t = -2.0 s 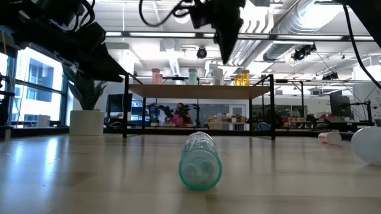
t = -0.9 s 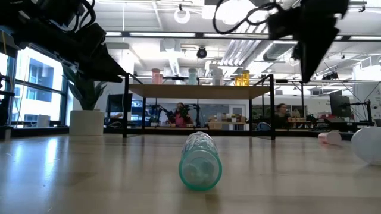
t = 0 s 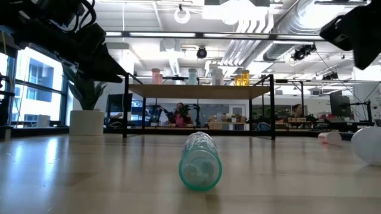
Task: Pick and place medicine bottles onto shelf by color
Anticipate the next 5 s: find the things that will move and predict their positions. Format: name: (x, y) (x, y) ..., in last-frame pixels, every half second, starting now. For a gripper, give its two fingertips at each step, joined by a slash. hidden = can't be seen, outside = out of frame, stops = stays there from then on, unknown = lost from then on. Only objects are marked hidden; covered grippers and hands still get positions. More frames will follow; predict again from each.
clear medicine bottle with white cap: (370, 146) (370, 146) (376, 144) (368, 132) (305, 96) (227, 56) (214, 40) (209, 34) stops
robot's left gripper: (122, 81)/(126, 75) (122, 81)/(126, 75) (122, 81)/(126, 75) (122, 81)/(126, 75) (122, 81)/(126, 74) (128, 69)/(130, 56) (144, 50)/(143, 32) (173, 48)/(171, 28) (207, 48)/(209, 27) (208, 44)/(212, 24) (208, 41)/(211, 27)
robot's right gripper: outside/(361, 68) outside/(368, 115) outside/(375, 148) outside (278, 70)/(264, 65) (224, 69)/(215, 59) (212, 50)/(205, 37) (206, 43)/(200, 31) (205, 43)/(198, 31) (205, 40)/(199, 28) (206, 43)/(198, 27)

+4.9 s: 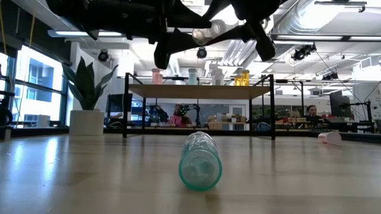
clear medicine bottle with white cap: (209, 32) (210, 32) (210, 33) (210, 33) (207, 36) (205, 35) (205, 24) (205, 13) (205, 3) stops
robot's left gripper: (209, 40)/(211, 27) (208, 41)/(211, 28) (208, 41)/(211, 28) (208, 41)/(211, 28) (205, 43)/(208, 34) (204, 41)/(205, 33) (204, 41)/(205, 33) (207, 32)/(207, 23) outside outside (211, 2)/outside
robot's right gripper: (206, 41)/(199, 27) (206, 44)/(198, 26) (206, 44)/(199, 25) (210, 30)/(205, 9) (211, 8)/outside outside outside outside outside outside outside

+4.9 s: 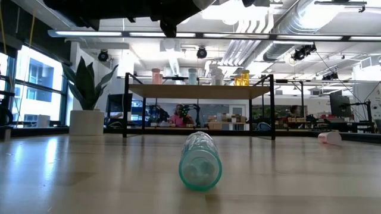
clear medicine bottle with white cap: (204, 2) (204, 3) (208, 13) (216, 32) (214, 29) (206, 39) (208, 58) (213, 64) (218, 58) (224, 46) (224, 58)
robot's left gripper: (211, 0)/outside (211, 2)/outside (210, 10)/outside (190, 44)/(193, 35) (176, 38)/(181, 32) (172, 51)/(178, 47) stops
robot's right gripper: outside outside outside (227, 32)/(226, 37) (213, 20)/(216, 24) (203, 37)/(207, 40) (206, 55)/(210, 57) (212, 61)/(216, 62) (215, 53)/(219, 55) (222, 39)/(226, 42) (221, 63)/(225, 64)

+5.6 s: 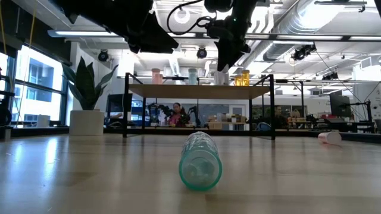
robot's left gripper: (173, 52)/(178, 47) (173, 52)/(178, 47) (173, 52)/(178, 47) (172, 52)/(175, 48) (150, 30)/(148, 18) (109, 35)/(97, 15) (27, 35)/outside outside outside outside outside
robot's right gripper: (220, 72)/(224, 73) (218, 72)/(224, 73) (219, 68)/(224, 69) (226, 51)/(231, 54) (251, 45)/(251, 47) (272, 49)/(269, 52) (266, 59)/(262, 62) (250, 56)/(246, 58) (244, 53)/(241, 55) (242, 49)/(239, 52) (239, 48)/(236, 51)

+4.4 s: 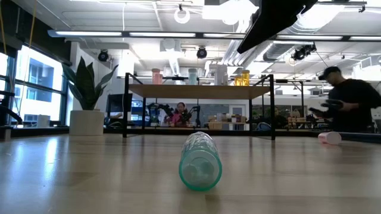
amber medicine bottle with white cap: hidden hidden hidden hidden hidden hidden (152, 59) (190, 37) (206, 30) (213, 28) (214, 28)
robot's left gripper: outside outside outside outside outside (67, 128)/(55, 130) (172, 80)/(168, 79) (197, 63)/(193, 59) (217, 49)/(217, 43) (221, 46)/(222, 41) (223, 47)/(224, 41)
robot's right gripper: (242, 50)/(239, 52) (239, 48)/(236, 51) (239, 48)/(236, 51) (237, 45)/(234, 49) (227, 16)/(223, 29) (219, 2)/(215, 17) outside/(218, 15) outside/(201, 11) outside/(199, 6) outside/(201, 16) (207, 8)/(204, 17)

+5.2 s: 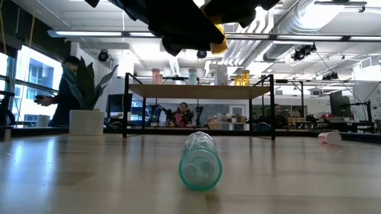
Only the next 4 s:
amber medicine bottle with white cap: (215, 28) (220, 26) (230, 15) (250, 5) (262, 20) (258, 42) (253, 63) (250, 75) (250, 75)
robot's left gripper: (223, 49)/(224, 43) (223, 49)/(223, 41) (201, 41)/(199, 30) (187, 32)/(183, 21) (178, 57)/(176, 48) (166, 47)/(163, 35) stops
robot's right gripper: (207, 11)/(205, 19) (208, 11)/(206, 18) outside/(220, 4) outside (259, 21)/(263, 22) (256, 51)/(260, 52) (245, 66)/(249, 67) (245, 72)/(249, 73) (245, 72)/(249, 73)

